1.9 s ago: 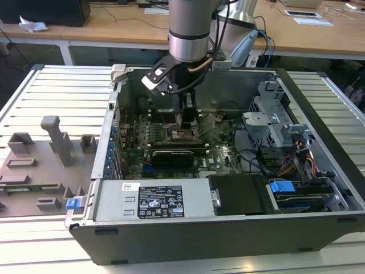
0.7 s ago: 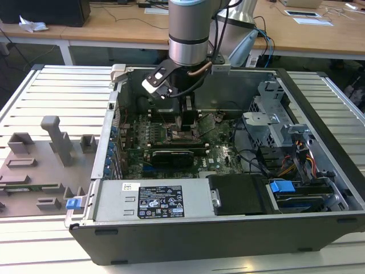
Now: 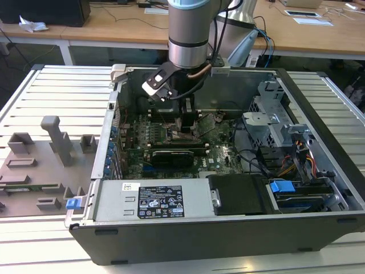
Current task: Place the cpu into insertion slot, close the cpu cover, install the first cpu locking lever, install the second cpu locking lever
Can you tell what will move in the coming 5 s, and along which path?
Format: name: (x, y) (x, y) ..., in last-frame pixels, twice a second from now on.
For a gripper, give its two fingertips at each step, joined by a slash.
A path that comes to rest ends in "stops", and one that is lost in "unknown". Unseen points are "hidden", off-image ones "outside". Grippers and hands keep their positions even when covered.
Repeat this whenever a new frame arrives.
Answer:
gripper: (185, 132)/(184, 120) (185, 133)/(183, 121) (185, 134)/(183, 122) (185, 135)/(183, 123) (185, 136)/(183, 124) (185, 136)/(183, 125) (184, 137)/(182, 125) (183, 136)/(182, 124) (182, 137)/(181, 125) stops

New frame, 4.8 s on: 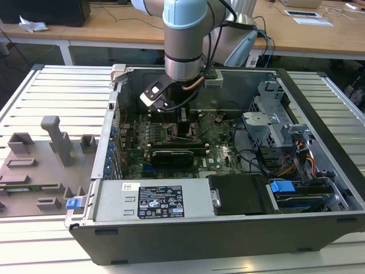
gripper: (181, 139)/(180, 127) (181, 139)/(180, 128) (181, 140)/(180, 128) (181, 141)/(180, 127) (181, 138)/(180, 125) (182, 131)/(181, 121) (182, 118)/(182, 117) (183, 112)/(183, 112) (183, 106)/(183, 106) stops

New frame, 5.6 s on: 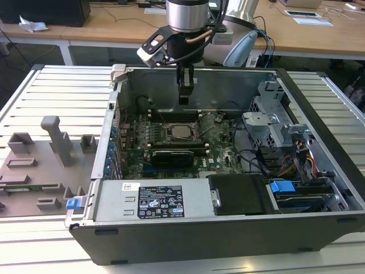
gripper: (183, 105)/(183, 105) (189, 105)/(189, 105) (195, 105)/(195, 105) (201, 105)/(201, 105) (207, 105)/(207, 105) (211, 105)/(211, 105) (219, 105)/(219, 105) (223, 105)/(223, 105) (225, 105)/(225, 105) stops

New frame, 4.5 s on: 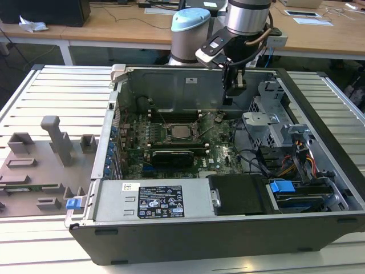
gripper: (226, 105)/(226, 105) (227, 106)/(227, 106) (227, 108)/(227, 108) (228, 110)/(228, 110) (228, 111)/(228, 111) (229, 112)/(229, 112) (228, 114)/(228, 114) (226, 117)/(226, 117) (223, 118)/(223, 118) (221, 120)/(221, 120) (217, 121)/(217, 121)

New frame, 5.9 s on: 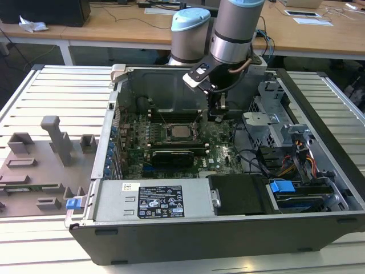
metal CPU cover frame: (199, 122) (198, 121) (197, 121) (196, 121) (191, 124) (184, 129) (181, 131) stops
gripper: (210, 121)/(210, 121) (208, 121)/(208, 121) (207, 121)/(207, 121) (205, 121)/(205, 121) (203, 121)/(203, 121) (199, 121)/(199, 121) (196, 121)/(196, 121) (194, 121)/(194, 121) (192, 122)/(192, 121) stops

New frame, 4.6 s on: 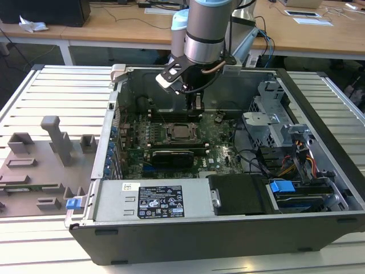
gripper: (190, 122)/(190, 122) (189, 122)/(189, 122) (187, 122)/(187, 122) (185, 122)/(185, 122) (184, 122)/(184, 122) (182, 122)/(182, 122) (182, 122)/(181, 122) (180, 123)/(180, 123) (178, 125)/(178, 125) (173, 127)/(173, 127) (170, 130)/(170, 130)

